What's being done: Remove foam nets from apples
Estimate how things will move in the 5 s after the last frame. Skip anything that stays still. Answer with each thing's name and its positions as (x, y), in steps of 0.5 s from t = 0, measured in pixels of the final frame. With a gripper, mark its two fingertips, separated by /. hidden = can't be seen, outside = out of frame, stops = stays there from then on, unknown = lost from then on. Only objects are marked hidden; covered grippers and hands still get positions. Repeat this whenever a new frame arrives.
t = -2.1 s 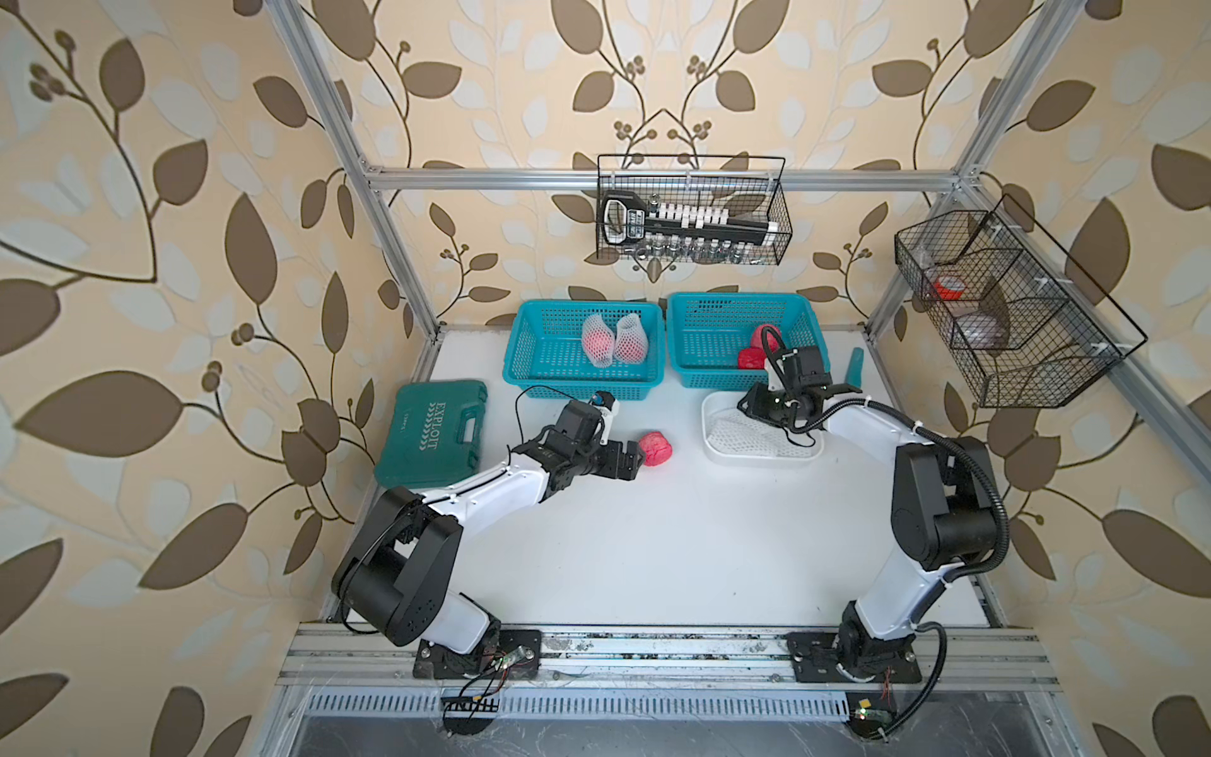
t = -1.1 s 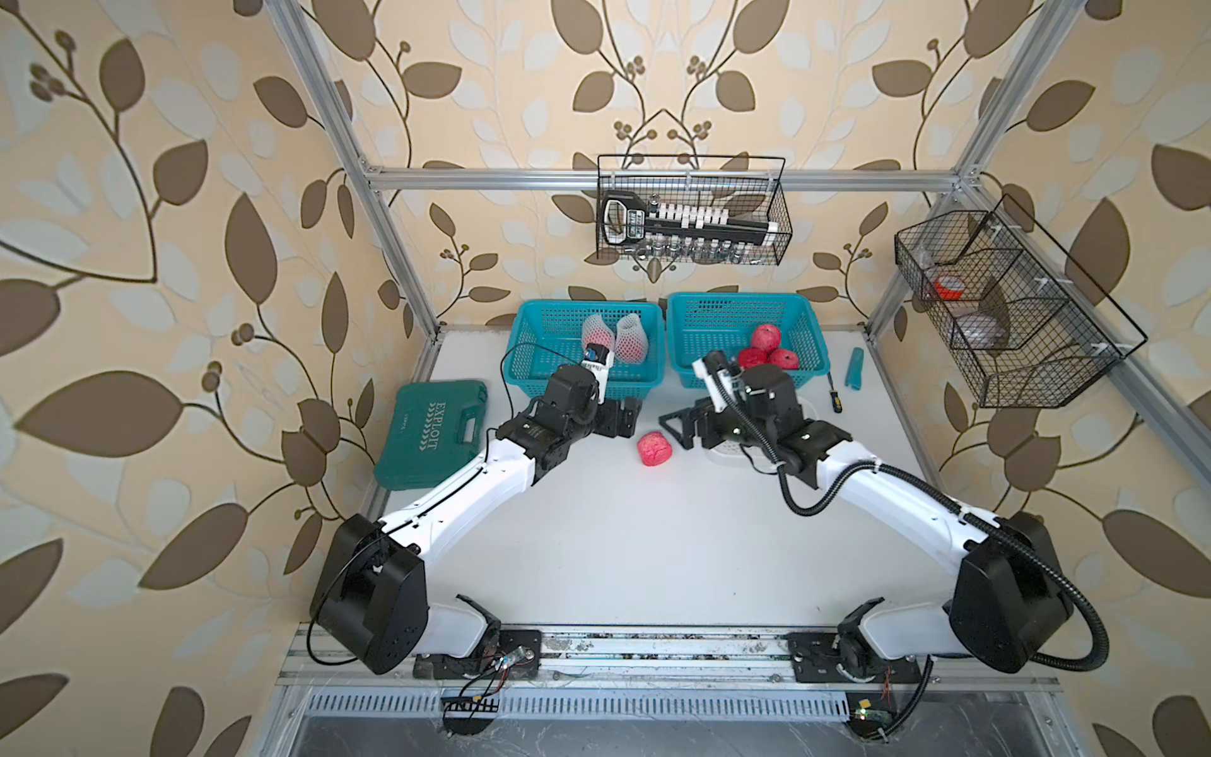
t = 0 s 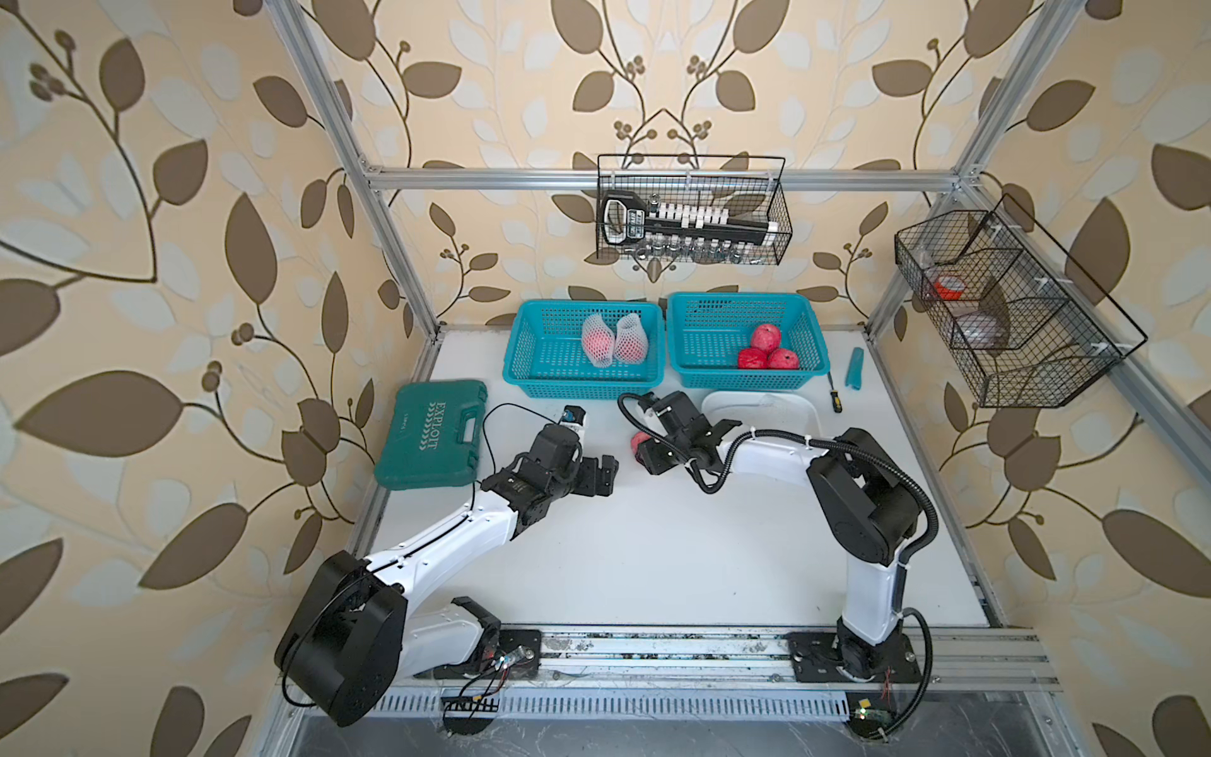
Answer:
red apple: (647, 447) (686, 393) (782, 325) (787, 336) stops
robot's left gripper: (572, 460)/(616, 466) (609, 416)/(651, 431) (637, 412)/(677, 431) (621, 419)/(663, 438) (598, 392)/(641, 405) (575, 337)/(608, 337) (576, 335)/(611, 334) (577, 342)/(609, 339) stops
robot's right gripper: (638, 457)/(658, 447) (669, 391)/(688, 388) (775, 326)/(797, 331) (778, 315)/(818, 325) (785, 298)/(825, 312) (717, 393)/(748, 389) (687, 439)/(721, 422) stops

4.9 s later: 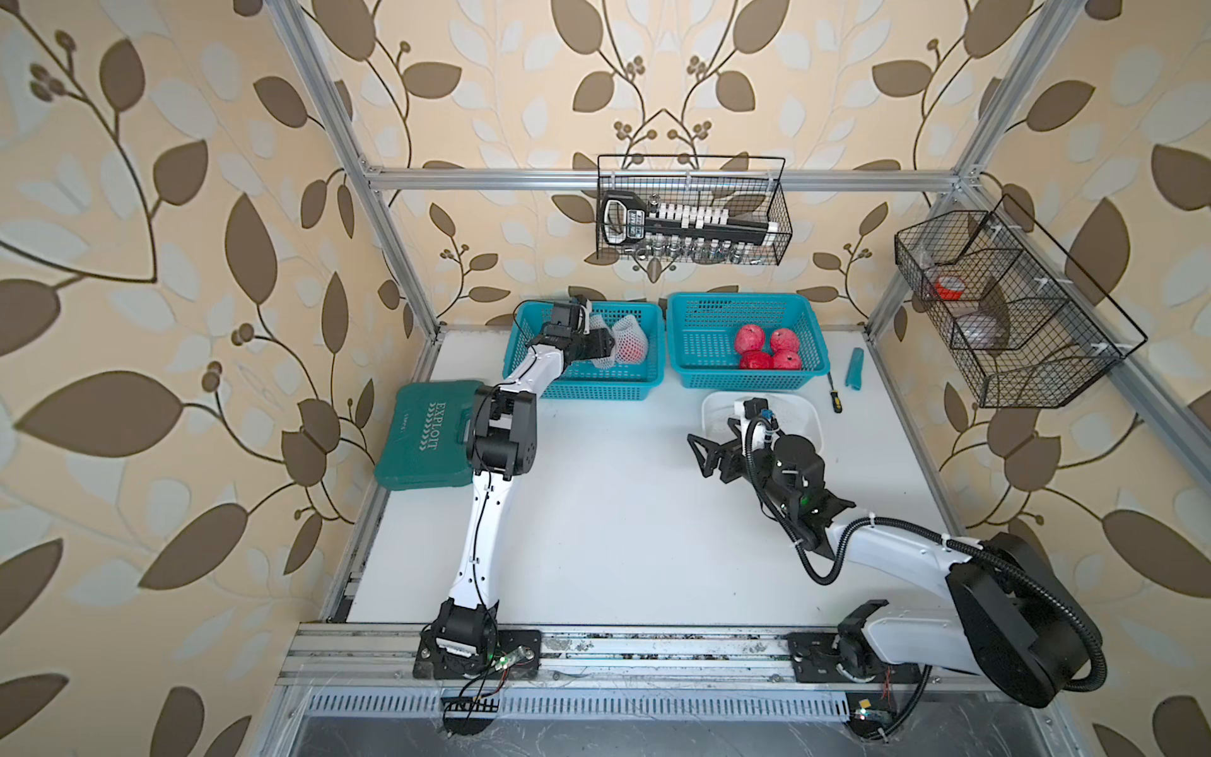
red apple: (600, 346) (588, 343) (577, 348) (636, 425) (649, 464) stops
white foam net: (600, 341) (588, 337) (577, 344) (636, 420) (649, 460) (650, 467) (651, 474) (652, 478) (645, 467) (645, 461) (657, 449)
robot's left gripper: (588, 344)/(611, 341) (579, 339)/(602, 337) (568, 348)/(594, 348) (630, 410)/(653, 428) (640, 462)/(661, 484) (644, 463)/(665, 487) (643, 465)/(664, 488) (637, 460)/(668, 495) (622, 452)/(658, 482) (607, 446)/(646, 471) (617, 462)/(653, 489)
robot's right gripper: (689, 437)/(727, 422) (690, 436)/(728, 422) (695, 429)/(735, 417) (697, 428)/(737, 415) (694, 414)/(733, 407) (663, 439)/(691, 440) (651, 455)/(672, 456) (654, 452)/(658, 452) (649, 441)/(651, 440) (654, 447)/(655, 446) (657, 437)/(658, 437)

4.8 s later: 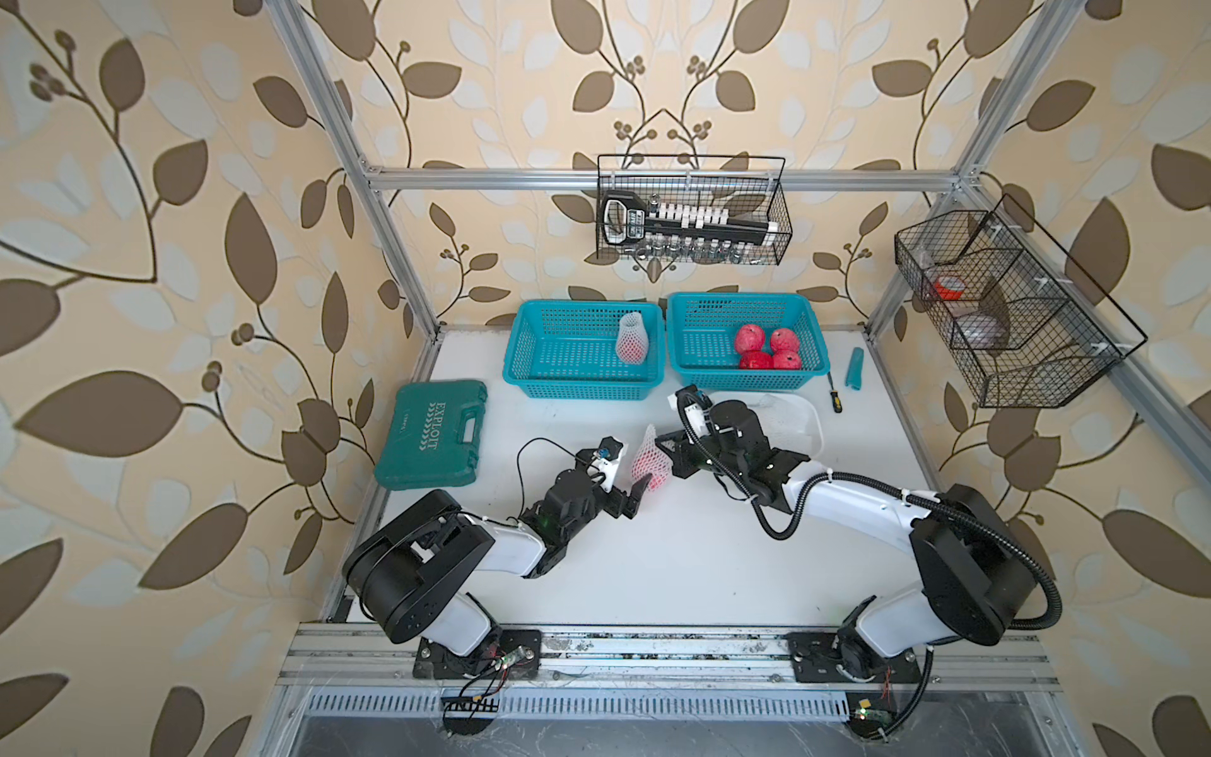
red apple: (649, 471) (654, 474) (660, 477) (660, 486) stops
white foam net: (649, 460) (665, 436) (682, 412) (715, 413) (746, 415) stops
robot's left gripper: (609, 450)/(648, 475) (622, 462)/(656, 492) (612, 439)/(649, 467) (644, 405)/(675, 434) (670, 420)/(695, 450) stops
robot's right gripper: (656, 442)/(658, 441) (660, 435)/(661, 434) (692, 393)/(693, 393) (750, 367)/(751, 368) (765, 405)/(766, 406) (773, 420)/(777, 423) (775, 404)/(795, 417) (770, 379)/(789, 388) (730, 391)/(746, 395) (739, 421)/(756, 426) (737, 419)/(757, 426)

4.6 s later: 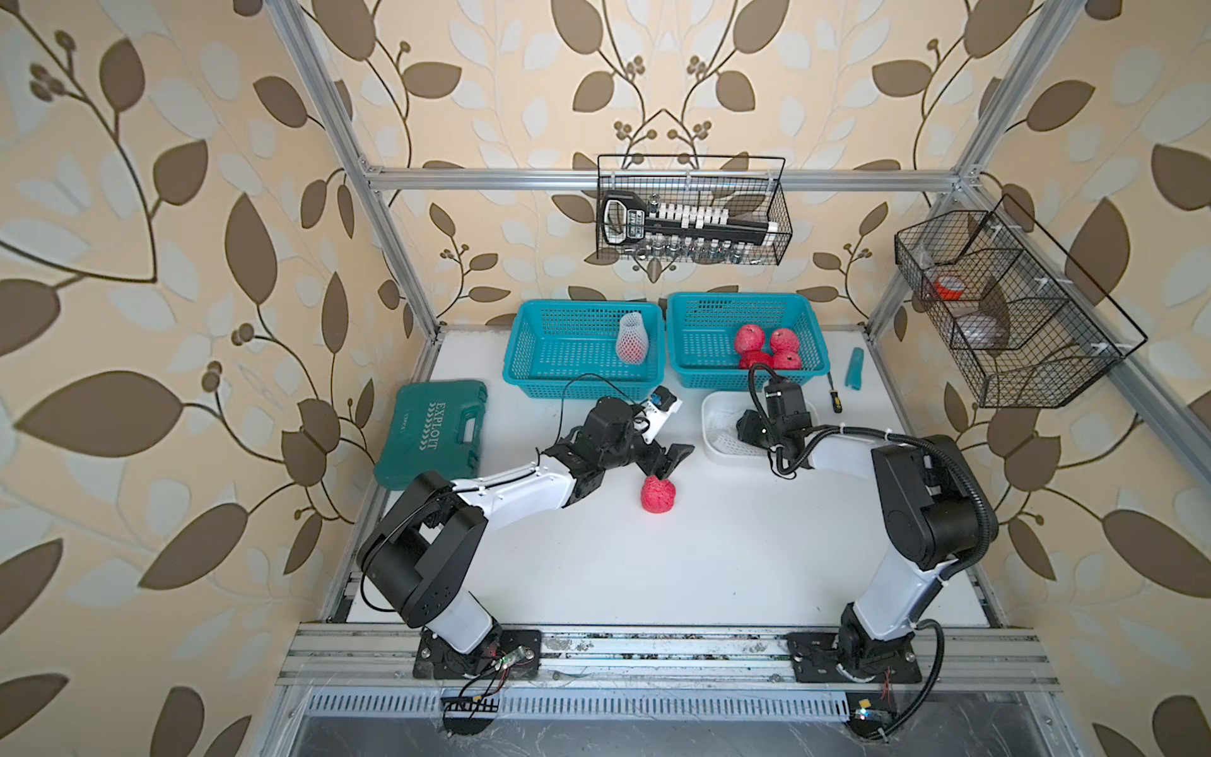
red apple: (658, 494) (658, 494) (658, 494) (658, 494) (658, 494) (669, 472) (730, 375) (766, 337) stops
robot's left gripper: (664, 419)/(691, 448) (658, 420)/(689, 449) (632, 414)/(670, 437) (581, 480)/(626, 493) (575, 511)/(619, 522) (574, 505)/(619, 518) (613, 415)/(657, 433) (660, 376)/(699, 397) (624, 357)/(663, 372) (594, 338)/(633, 346) (600, 340)/(636, 349)
robot's right gripper: (738, 424)/(756, 429) (737, 413)/(760, 421) (741, 391)/(771, 401) (650, 467)/(685, 449) (641, 510)/(673, 485) (643, 500)/(660, 486) (687, 343)/(709, 341) (769, 337)/(792, 342) (763, 325)/(797, 333) (761, 316)/(796, 323) (740, 387)/(775, 385)

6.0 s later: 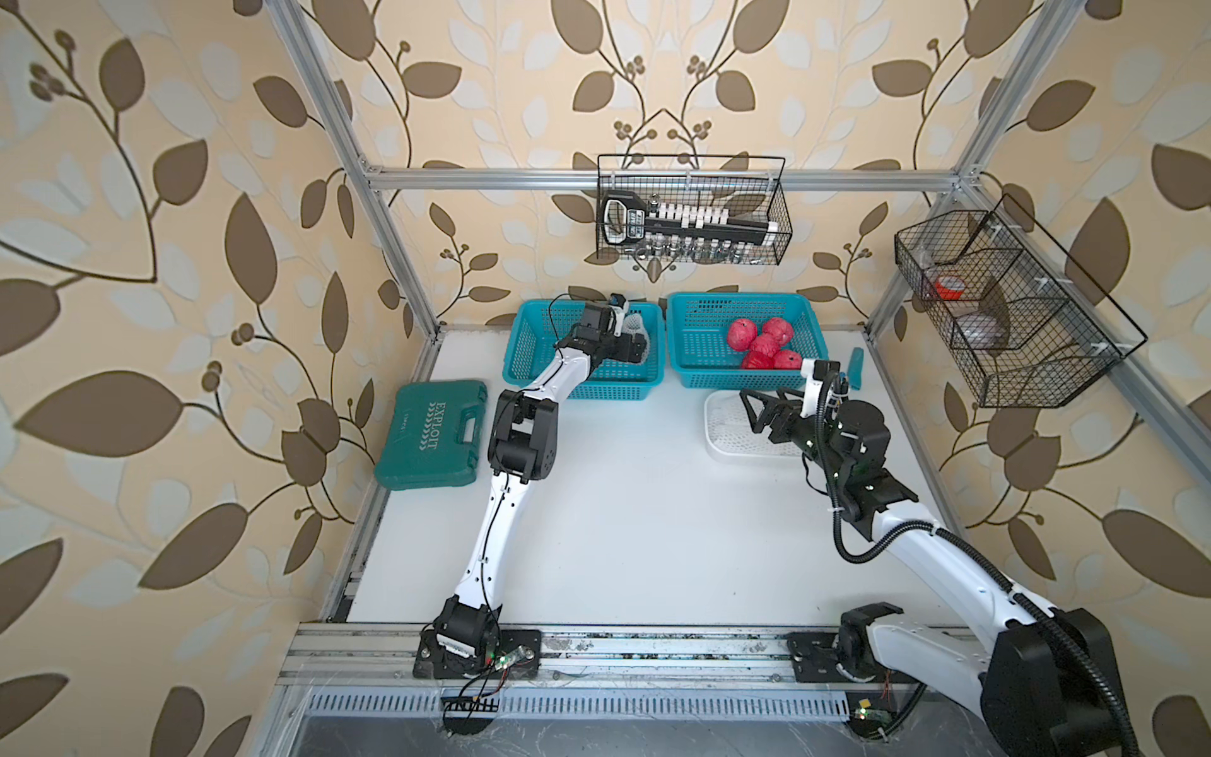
red apple: (630, 344) (630, 344) (630, 344) (629, 344) (623, 341) (616, 341) (626, 356) (646, 390) (660, 452) (659, 469) (655, 480)
white foam net: (632, 339) (632, 339) (632, 339) (629, 340) (623, 339) (616, 339) (626, 354) (647, 388) (662, 450) (661, 467) (657, 478)
robot's left gripper: (612, 337)/(646, 344) (616, 339)/(645, 347) (620, 340)/(643, 347) (617, 342)/(640, 350) (614, 340)/(637, 349) (607, 338)/(630, 348) (596, 331)/(622, 341) (636, 390)/(663, 407) (645, 451)/(669, 469) (648, 468)/(672, 489) (637, 468)/(671, 498)
robot's right gripper: (742, 392)/(776, 390) (745, 390)/(780, 389) (747, 389)/(782, 389) (748, 389)/(785, 391) (750, 397)/(786, 400) (751, 404)/(787, 407) (752, 416)/(789, 414) (756, 412)/(794, 412) (757, 413)/(796, 413) (756, 415)/(794, 416) (748, 418)/(785, 415)

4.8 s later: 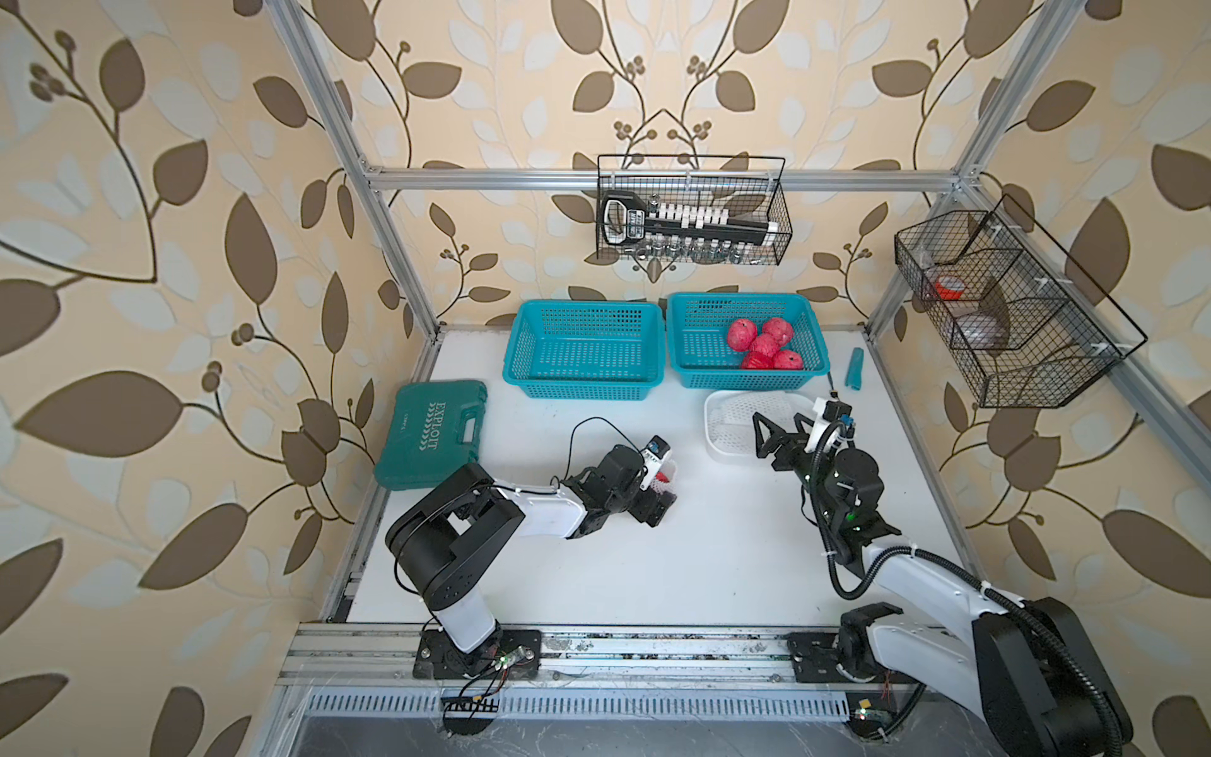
white foam net: (660, 477) (653, 479) (649, 484) (651, 483) (655, 472) (684, 411) (739, 397) (752, 414) (758, 418) stops
robot's left gripper: (642, 472)/(673, 498) (630, 465)/(665, 496) (611, 482)/(646, 518) (607, 493)/(641, 529) (602, 489)/(637, 524) (605, 471)/(642, 504) (667, 406)/(699, 436) (723, 383)/(744, 402) (725, 404)/(745, 423) stops
robot's right gripper: (755, 415)/(794, 416) (695, 428)/(729, 410) (642, 467)/(673, 444) (644, 472)/(655, 464) (650, 455)/(651, 454) (684, 398)/(686, 397) (756, 370)/(757, 371) (762, 405)/(768, 410) (767, 400)/(786, 415) (778, 386)/(780, 387) (763, 415)/(764, 416)

